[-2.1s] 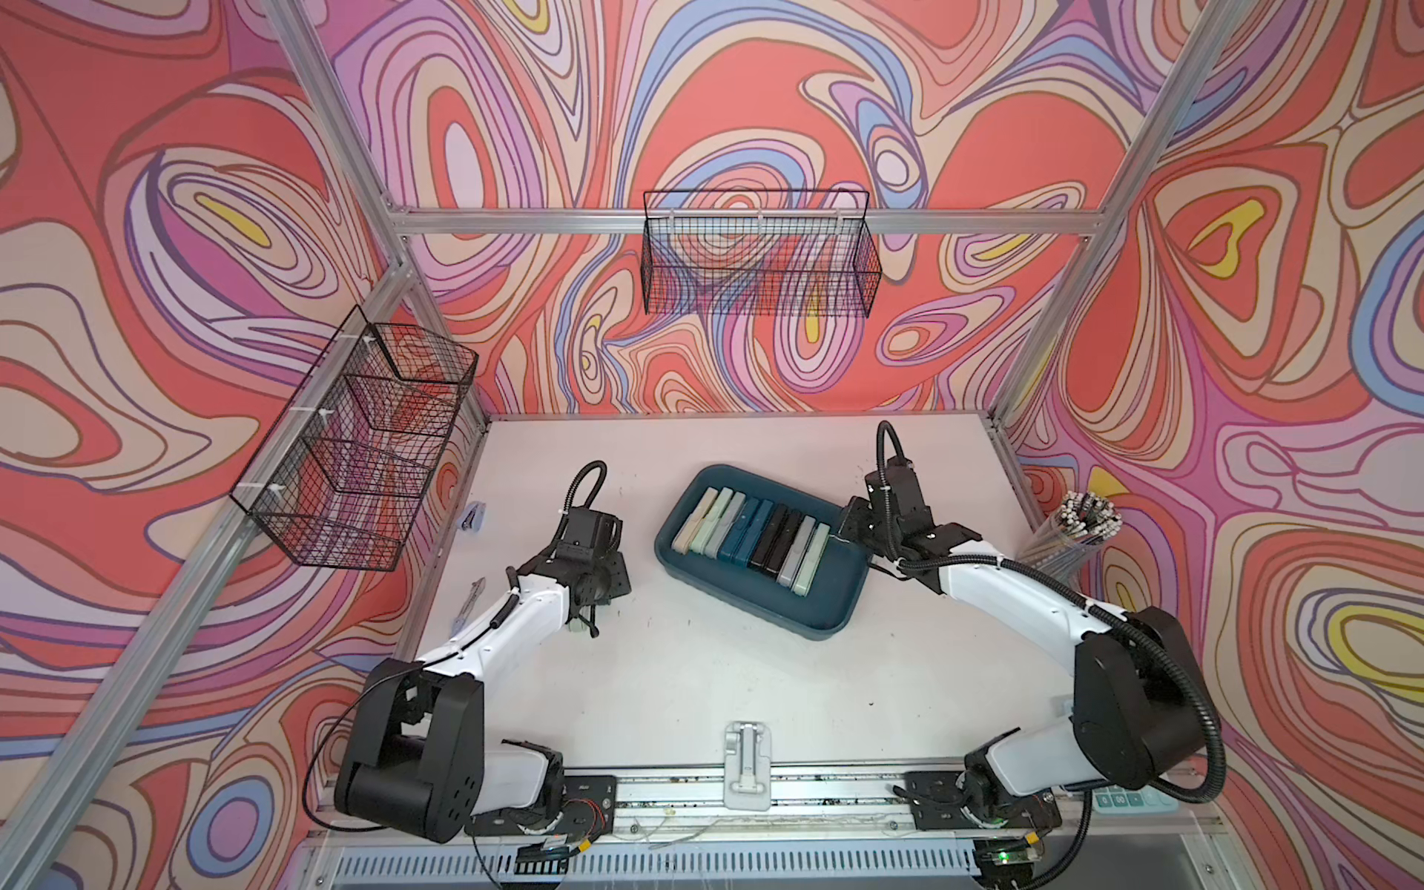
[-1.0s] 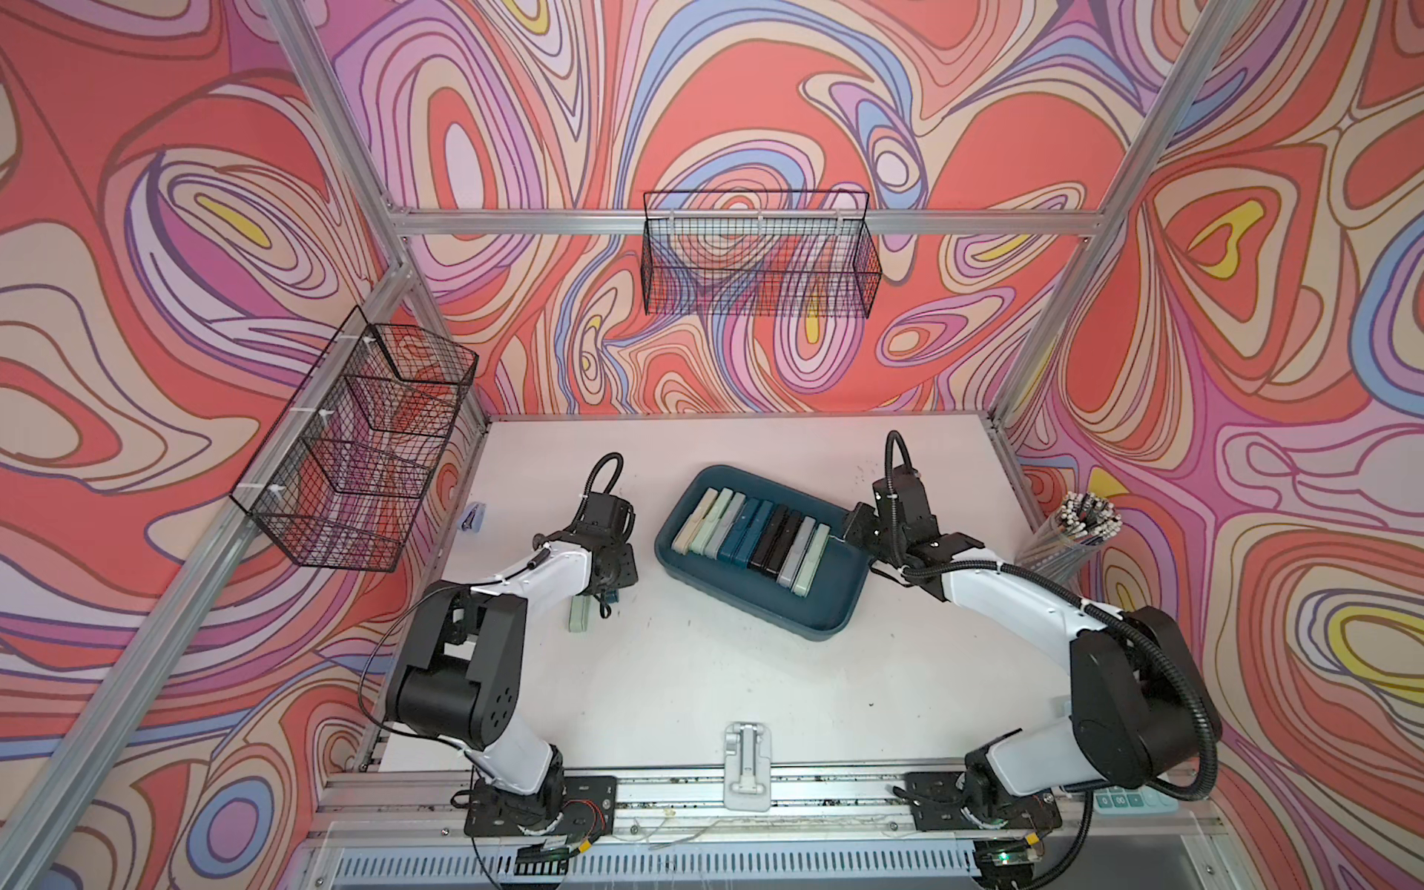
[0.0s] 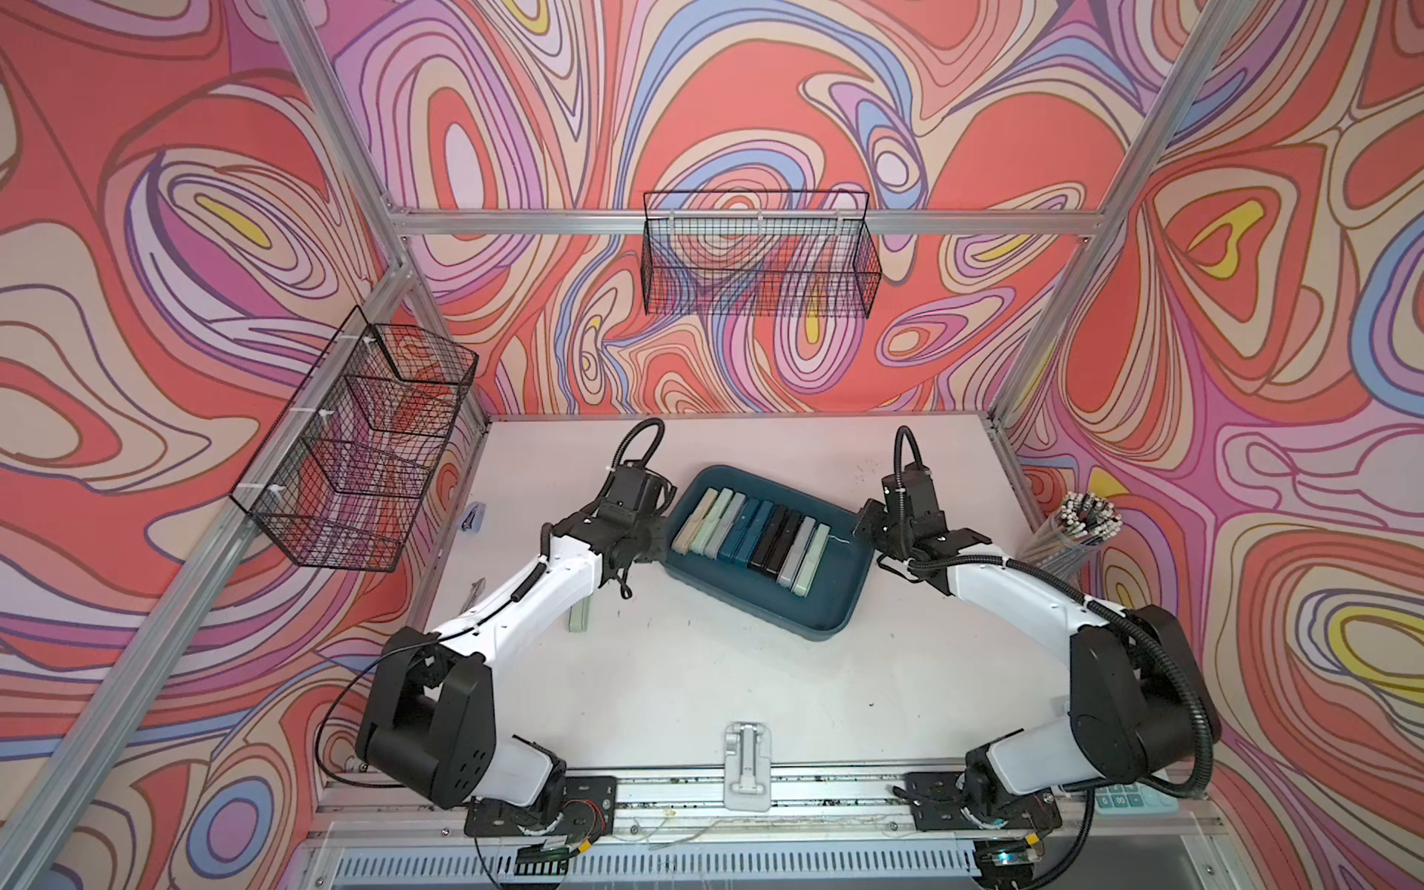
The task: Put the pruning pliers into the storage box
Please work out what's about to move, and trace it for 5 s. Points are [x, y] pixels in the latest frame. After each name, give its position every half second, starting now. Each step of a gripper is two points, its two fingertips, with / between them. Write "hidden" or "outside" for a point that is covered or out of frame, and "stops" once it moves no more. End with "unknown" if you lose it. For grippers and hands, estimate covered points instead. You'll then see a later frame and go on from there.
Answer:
robot's left gripper: [635, 535]/[647, 534] [744, 536]/[757, 539] [810, 561]/[822, 565] [826, 565]/[838, 570] [823, 571]/[835, 576] [821, 570]/[837, 577] [804, 522]/[825, 528] [654, 514]/[675, 513] [626, 537]/[645, 534] stops
robot's right gripper: [858, 517]/[869, 523] [874, 507]/[886, 514] [886, 519]/[897, 525] [886, 521]/[898, 528] [886, 524]/[897, 531] [886, 524]/[898, 531] [892, 517]/[904, 523] [849, 539]/[849, 539] [841, 556]/[841, 556] stops

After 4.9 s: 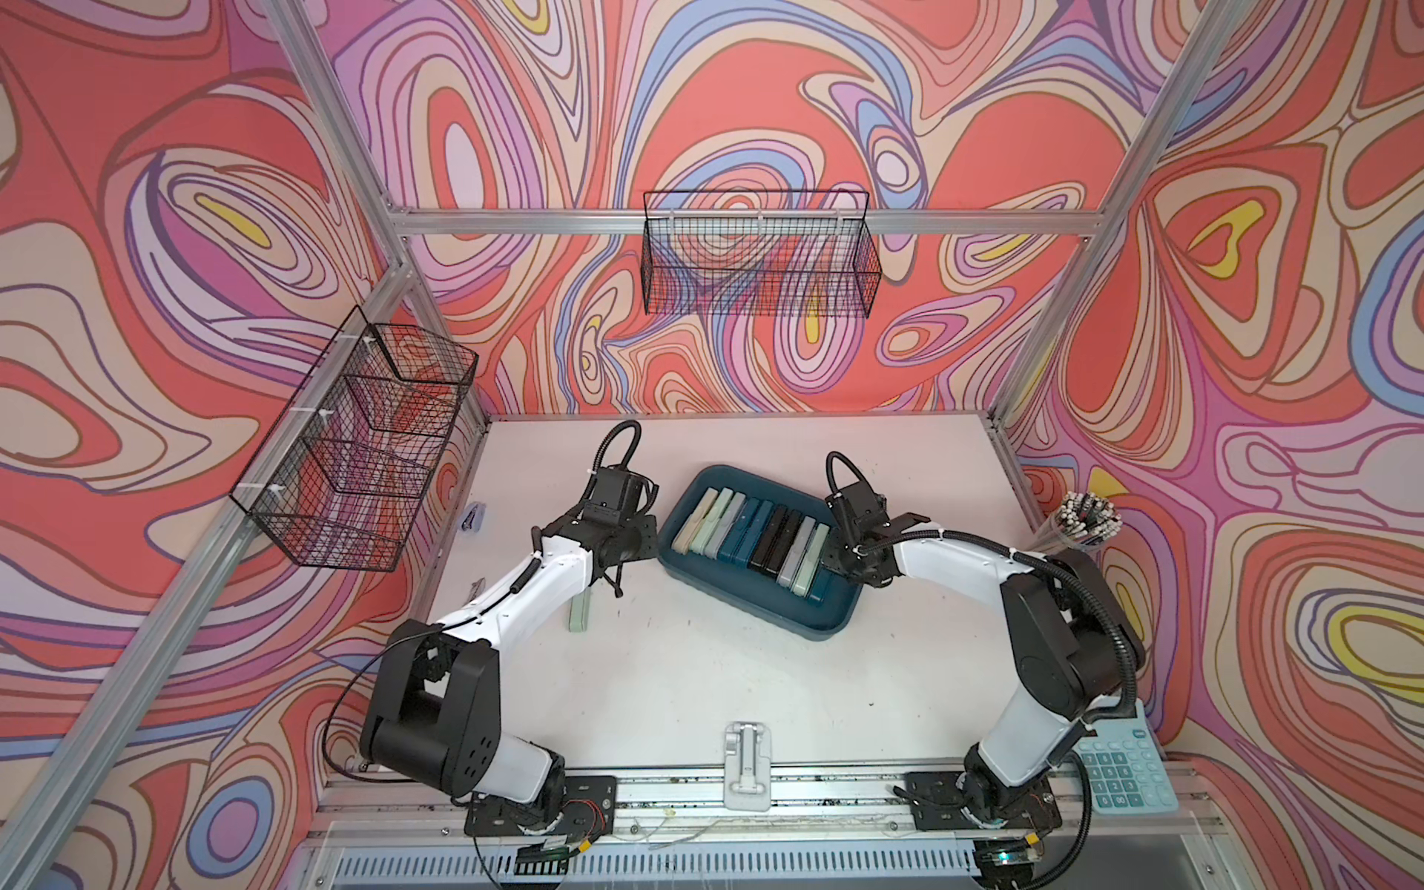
pale green pruning pliers: [581, 590] [581, 590] [581, 590] [581, 590] hidden hidden hidden hidden hidden [808, 565] hidden
robot's left gripper: [627, 540]/[645, 537] [602, 551]/[628, 544] [550, 592]/[587, 571] [559, 613]/[591, 592] [566, 619]/[589, 604] [574, 615]/[586, 608] [589, 565]/[602, 561] [672, 509]/[685, 509] [780, 532]/[792, 535] [817, 562]/[829, 566] [825, 571]/[838, 574]
robot's right gripper: [841, 565]/[841, 565] [837, 559]/[837, 559] [844, 533]/[847, 534] [838, 527]/[845, 529] [845, 520]/[852, 523] [848, 523]/[855, 526] [865, 516]/[872, 519] [873, 518]/[880, 522] [897, 525]/[904, 529] [900, 534]/[907, 538] [902, 539]/[908, 543]

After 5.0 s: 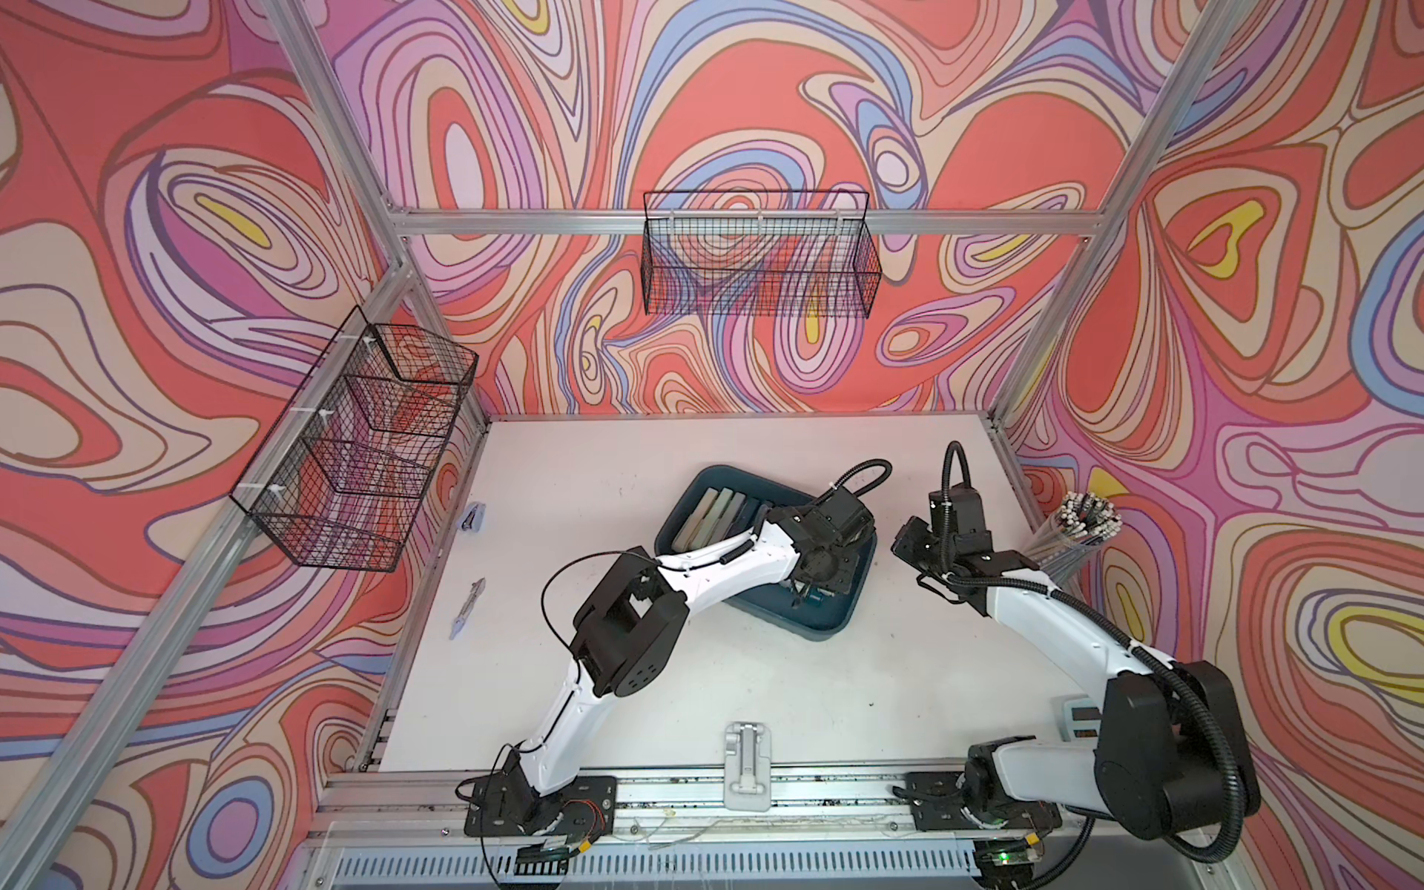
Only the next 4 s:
robot's left gripper: [825, 572]/[838, 575] [831, 578]/[844, 582] [830, 578]/[847, 583] [833, 568]/[854, 575] [747, 493]/[785, 500] [556, 533]/[597, 522] [528, 567]/[575, 556] [537, 547]/[589, 540] [535, 547]/[588, 539]
robot's right gripper: [901, 539]/[908, 543] [902, 540]/[908, 544] [903, 542]/[910, 546] [905, 541]/[911, 545] [922, 518]/[932, 523] [948, 518]/[987, 534] [933, 531]/[972, 543] [912, 511]/[962, 522] [910, 512]/[963, 523]

